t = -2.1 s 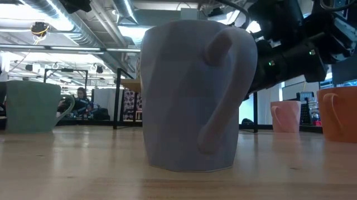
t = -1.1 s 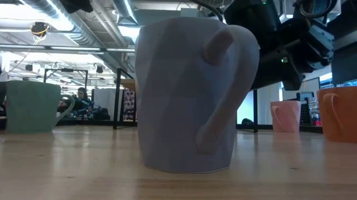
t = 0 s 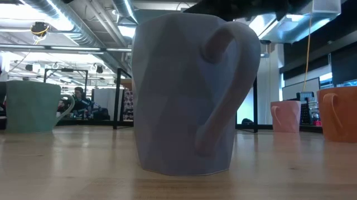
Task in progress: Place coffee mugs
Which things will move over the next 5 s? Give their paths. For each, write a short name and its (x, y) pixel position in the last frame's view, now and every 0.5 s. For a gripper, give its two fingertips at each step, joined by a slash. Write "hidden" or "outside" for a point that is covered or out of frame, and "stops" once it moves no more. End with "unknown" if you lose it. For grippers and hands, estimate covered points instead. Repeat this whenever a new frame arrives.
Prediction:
right gripper: (167, 21)/(173, 22) (184, 31)/(188, 32) (191, 49)/(194, 49) (191, 61)/(194, 61) (191, 67)/(194, 67) (189, 69)/(196, 69) (187, 68)/(200, 68) (188, 65)/(203, 65) (192, 63)/(208, 63) (195, 60)/(212, 60) outside

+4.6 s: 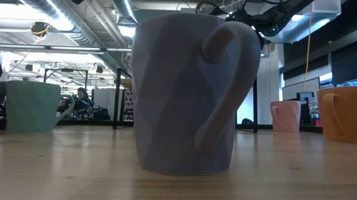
right gripper: (195, 60)/(213, 60) outside outside outside outside outside (272, 51)/(268, 31) outside outside outside (307, 48)/(313, 44)

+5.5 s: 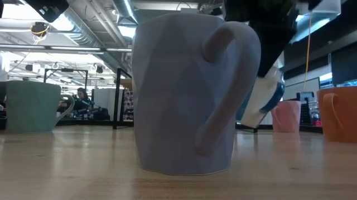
blue and white striped mug: (255, 94) (254, 107) (253, 109) (253, 110) (253, 110) (249, 92) (243, 63) (237, 33) hidden hidden hidden
right gripper: (261, 77)/(261, 73) (259, 89)/(259, 86) (262, 81)/(256, 78) (276, 66)/(248, 36) (273, 85)/(276, 81) (266, 78)/(280, 83) (258, 53)/(268, 57) (250, 28)/(256, 30) (234, 34)/(238, 35) (222, 53)/(226, 53) (218, 61)/(222, 61)

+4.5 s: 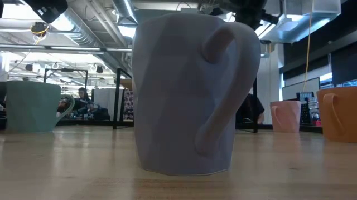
lavender faceted mug: (190, 91) (190, 91) (190, 91) (190, 91) (190, 91) (190, 91) (190, 91) (190, 91) (198, 92) (219, 94) (228, 81)
right gripper: (222, 53)/(226, 53) (218, 61)/(222, 61) (215, 68)/(219, 68) (213, 70)/(222, 70) (211, 63)/(225, 63) (209, 50)/(227, 50) (208, 46)/(230, 47) (205, 60)/(228, 61) (209, 77)/(227, 76) (221, 81)/(230, 79) (228, 70)/(232, 68)

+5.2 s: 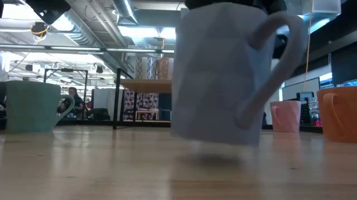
lavender faceted mug: (228, 72) (211, 28) (219, 37) (228, 47) (230, 55) (228, 62) (228, 65) stops
right gripper: (229, 61)/(233, 60) (226, 12)/(231, 13) (233, 26)/(237, 27) (239, 40)/(243, 41) (240, 50)/(244, 51) (238, 57)/(242, 58) (234, 59)/(241, 61) (233, 51)/(242, 53) (243, 31)/(250, 35) (263, 19)/(271, 24) (287, 41)/(295, 46)

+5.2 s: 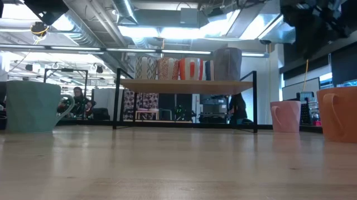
orange faceted mug: (343, 114) (343, 114) (343, 114) (342, 114) (329, 107) (295, 90) (266, 89) (269, 100) (271, 105) (270, 108) (269, 108)
right gripper: (297, 56)/(306, 61) (305, 74)/(315, 79) (314, 88)/(331, 92) (322, 104)/(331, 104) (312, 96)/(318, 94) (286, 72)/(291, 69) (263, 72)/(266, 68) (266, 85)/(267, 80) (268, 91)/(268, 86) (260, 86)/(268, 84) outside

